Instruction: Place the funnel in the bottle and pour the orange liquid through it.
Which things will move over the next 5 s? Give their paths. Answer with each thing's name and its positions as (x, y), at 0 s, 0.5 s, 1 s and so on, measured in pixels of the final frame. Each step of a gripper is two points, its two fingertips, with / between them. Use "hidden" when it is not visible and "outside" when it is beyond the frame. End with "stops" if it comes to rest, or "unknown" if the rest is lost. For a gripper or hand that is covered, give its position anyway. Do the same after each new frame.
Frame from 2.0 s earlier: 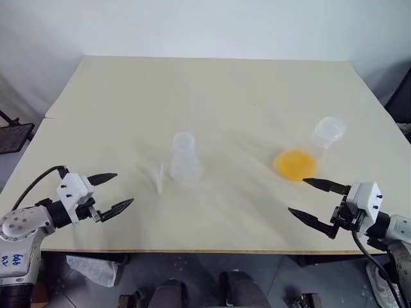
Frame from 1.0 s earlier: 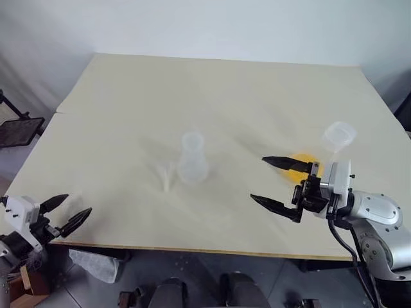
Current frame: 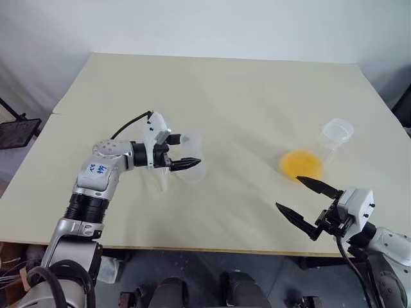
small translucent conical bottle: (192, 159) (200, 160) (226, 184) (231, 187) (236, 191) (239, 194) (239, 194) (238, 194) (236, 194) (235, 194) (231, 194)
clear plastic funnel: (164, 174) (165, 174) (167, 173) (167, 173) (168, 173) (168, 173) (168, 173) (169, 174) (179, 177) (187, 184) (184, 187)
left gripper: (194, 138)/(202, 160) (202, 139)/(208, 155) (239, 166)/(240, 187) (244, 169)/(245, 190) (249, 172)/(250, 193) (250, 171)/(252, 194) (237, 157)/(239, 189) (187, 139)/(193, 169) (103, 161)/(119, 179) (101, 177)/(118, 196) (165, 176)/(171, 201)
right gripper: (296, 177)/(275, 203) (295, 180)/(274, 205) (312, 192)/(288, 216) (312, 191)/(288, 215) (313, 191)/(288, 215) (311, 190)/(286, 214) (311, 189)/(286, 213) (306, 185)/(282, 210) (286, 173)/(267, 202) (277, 170)/(261, 204) (284, 177)/(266, 208)

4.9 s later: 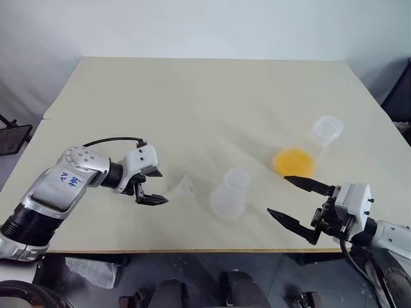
small translucent conical bottle: (230, 194) (236, 194) stops
clear plastic funnel: (183, 188) (187, 182) (193, 167) (200, 152) (222, 145) (250, 156) (266, 162) (260, 170) (257, 176) (250, 176) (247, 176)
large clear flask of orange liquid: (305, 151) (313, 153) (314, 153) (314, 153) (316, 154) (317, 154) (318, 154) (318, 154) (317, 154) stops
left gripper: (162, 176)/(169, 201) (176, 177)/(180, 201) (183, 169)/(186, 186) (189, 161)/(193, 171) (215, 156)/(219, 163) (244, 168)/(246, 175) (259, 172)/(261, 181) (255, 167)/(255, 185) (227, 155)/(229, 183) (186, 143)/(189, 173) (168, 139)/(173, 170)
right gripper: (283, 177)/(266, 208) (286, 178)/(266, 209) (288, 180)/(267, 209) (290, 182)/(268, 210) (297, 185)/(273, 211) (302, 186)/(276, 210) (305, 186)/(278, 209) (306, 183)/(279, 207) (328, 185)/(297, 205) (364, 188)/(328, 203) (374, 176)/(335, 186)

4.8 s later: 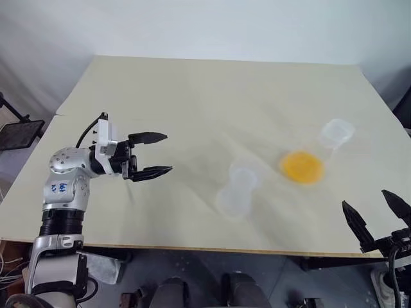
large clear flask of orange liquid: (315, 153) (314, 153) (314, 153) (313, 152) (303, 152) (283, 150) (284, 139) (285, 127) (283, 122) (280, 122) (277, 121)
left gripper: (168, 136)/(173, 167) (169, 143)/(175, 175) (170, 149)/(176, 181) (171, 150)/(178, 182) (180, 152)/(184, 186) (193, 159)/(194, 194) (201, 162)/(202, 196) (207, 162)/(207, 195) (209, 162)/(210, 194) (210, 160)/(210, 192) (211, 158)/(211, 191)
right gripper: (381, 190)/(343, 201) (364, 155)/(324, 163) (349, 127)/(309, 132) (341, 127)/(311, 131) (319, 128)/(295, 138) (283, 128)/(264, 149) (268, 124)/(258, 149) (262, 117)/(257, 147) (257, 116)/(255, 147) (253, 119)/(253, 151) (249, 123)/(252, 155)

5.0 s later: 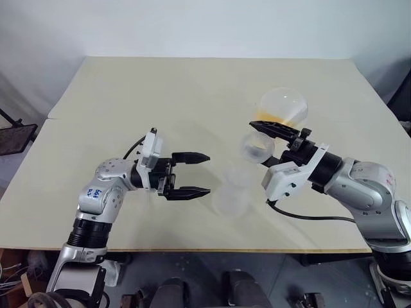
large clear flask of orange liquid: (277, 121) (280, 117) (284, 114) (286, 111) (287, 109) (288, 108) (289, 110) (289, 110) (289, 108) (289, 107) (283, 108)
right gripper: (249, 123)/(252, 155) (251, 122)/(253, 153) (253, 122)/(254, 150) (255, 121)/(254, 147) (255, 120)/(254, 146) (255, 120)/(255, 146) (257, 121)/(256, 146) (257, 121)/(256, 147) (257, 119)/(256, 145) (256, 117)/(255, 143) (251, 122)/(251, 147)

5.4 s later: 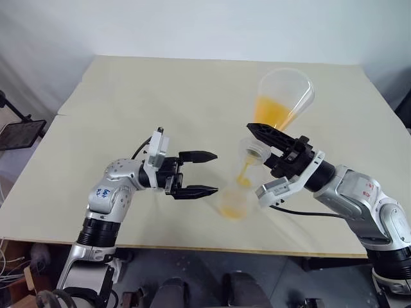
small translucent conical bottle: (237, 195) (238, 195) (238, 195) (237, 195) (238, 195) (240, 196) (245, 197) stops
clear plastic funnel: (248, 176) (249, 176) (248, 176) (248, 176) (249, 176) (252, 176) (258, 177) stops
large clear flask of orange liquid: (279, 110) (285, 112) (293, 114) (295, 112) (297, 109) (298, 106) (300, 107) (304, 108) (305, 109) (308, 108) (310, 106)
right gripper: (247, 125)/(248, 151) (253, 126)/(253, 152) (259, 127)/(259, 152) (261, 126)/(261, 151) (262, 123)/(261, 149) (262, 121)/(261, 147) (264, 122)/(263, 148) (268, 123)/(267, 149) (270, 124)/(268, 150) (272, 123)/(270, 149) (274, 121)/(272, 148)

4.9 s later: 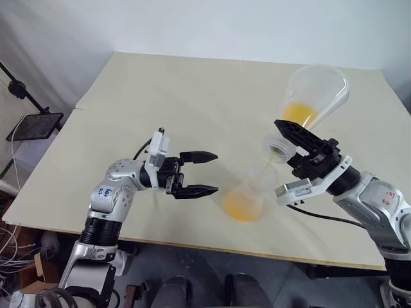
large clear flask of orange liquid: (310, 107) (311, 106) (312, 107) (315, 105) (317, 104) stops
right gripper: (274, 121)/(272, 148) (275, 121)/(272, 148) (276, 123)/(273, 149) (278, 121)/(275, 148) stops

